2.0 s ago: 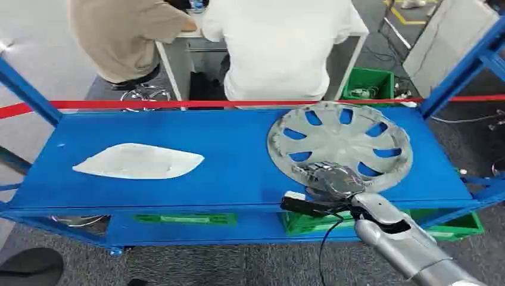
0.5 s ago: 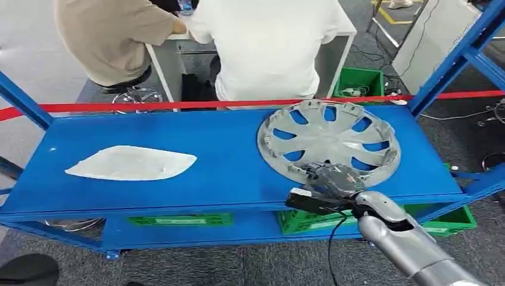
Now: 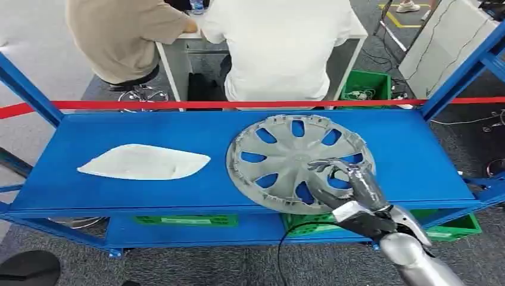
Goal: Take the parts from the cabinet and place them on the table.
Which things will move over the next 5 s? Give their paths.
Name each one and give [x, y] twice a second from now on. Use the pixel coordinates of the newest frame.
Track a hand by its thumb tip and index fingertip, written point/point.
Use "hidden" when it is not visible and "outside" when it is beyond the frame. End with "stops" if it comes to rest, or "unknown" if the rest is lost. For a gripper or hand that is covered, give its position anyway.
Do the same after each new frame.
gray plastic hubcap: [301, 164] [288, 163] [301, 164] [295, 162] [297, 161] [291, 160] [303, 160] [298, 159] [302, 158] [316, 156] [335, 156]
right robot hand: [309, 182]/[309, 167] [315, 191]/[311, 170] [310, 200]/[306, 182] [292, 227]/[283, 184] [283, 239]/[265, 191] [270, 238]/[249, 192] [251, 223]/[231, 183] [250, 214]/[231, 176] [256, 211]/[239, 170] [277, 209]/[265, 166] [312, 205]/[310, 162]

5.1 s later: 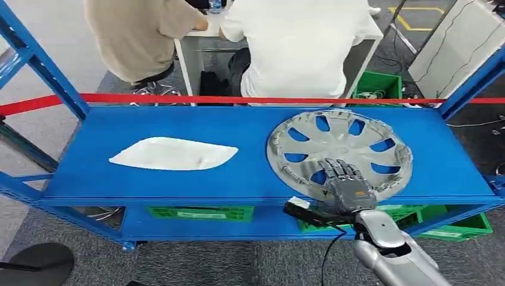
right robot hand: [320, 204]/[319, 161] [325, 202]/[328, 160] [339, 200]/[344, 158] [345, 208]/[354, 176] [351, 208]/[360, 184] [348, 204]/[350, 173] [343, 207]/[343, 167] [340, 206]/[339, 165] [337, 203]/[332, 162] [331, 206]/[323, 165] [325, 209]/[314, 168]

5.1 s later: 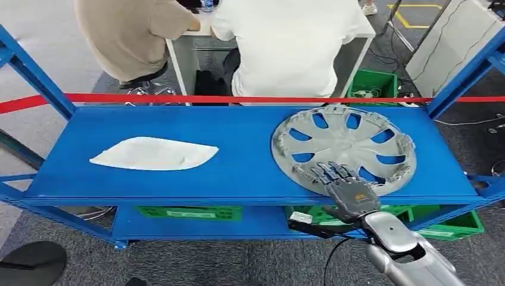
gray plastic hubcap: [343, 152] [339, 150] [340, 151] [330, 145] [345, 152] [340, 149] [333, 150] [325, 151] [325, 151] [330, 151] [338, 151]
right robot hand: [324, 209]/[312, 169] [316, 205]/[302, 165] [306, 201]/[289, 164] [304, 191]/[291, 168] [307, 193]/[296, 169] [306, 192]/[293, 168] [298, 192]/[292, 159] [291, 192]/[295, 150] [305, 199]/[311, 151] [327, 206]/[324, 160] [331, 208]/[324, 165]

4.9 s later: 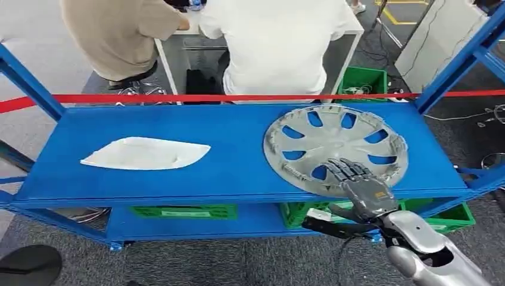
gray plastic hubcap: [335, 151] [331, 151] [334, 152] [331, 151] [328, 151] [331, 153] [336, 155] [345, 158] [333, 163] [307, 169] [298, 164]
right robot hand: [330, 207]/[324, 164] [329, 209]/[321, 166] [321, 210]/[306, 168] [308, 208]/[290, 168] [306, 204]/[291, 168] [312, 200]/[301, 169] [319, 197]/[312, 168] [331, 196]/[326, 163] [339, 199]/[346, 166] [344, 206]/[369, 174] [349, 223]/[374, 182]

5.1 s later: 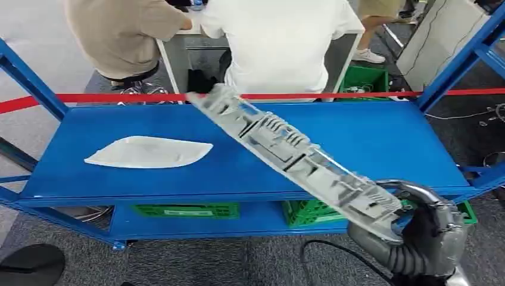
gray plastic hubcap: [297, 163] [212, 242] [160, 272] [146, 267] [136, 273] [133, 279] [131, 283] [134, 283] [135, 282] [139, 280] [142, 280]
right robot hand: [350, 227]/[374, 184] [344, 263]/[365, 233] [331, 285]/[347, 267] [320, 285]/[335, 267] [306, 285]/[320, 264] [294, 285]/[303, 263] [286, 285]/[290, 263] [288, 285]/[292, 264] [291, 285]/[296, 265] [300, 285]/[306, 266] [305, 285]/[314, 267]

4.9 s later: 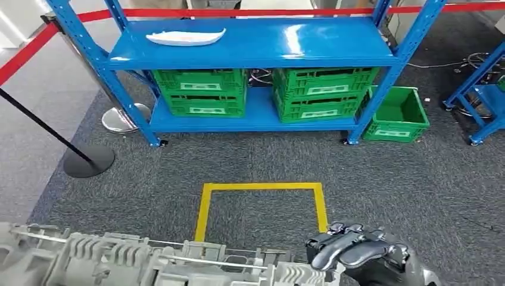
gray plastic hubcap: [142, 280] [141, 279] [139, 279] [138, 279] [135, 278] [140, 279] [147, 279] [154, 280] [191, 228] [202, 228] [227, 221]
right robot hand: [305, 285]/[314, 266] [304, 285]/[314, 268] [304, 285]/[313, 270] [303, 285]/[313, 272] [302, 285]/[310, 272] [308, 285]/[316, 268] [316, 285]/[325, 264] [324, 285]/[334, 259] [352, 285]/[383, 235] [354, 285]/[385, 239] [368, 285]/[398, 243]

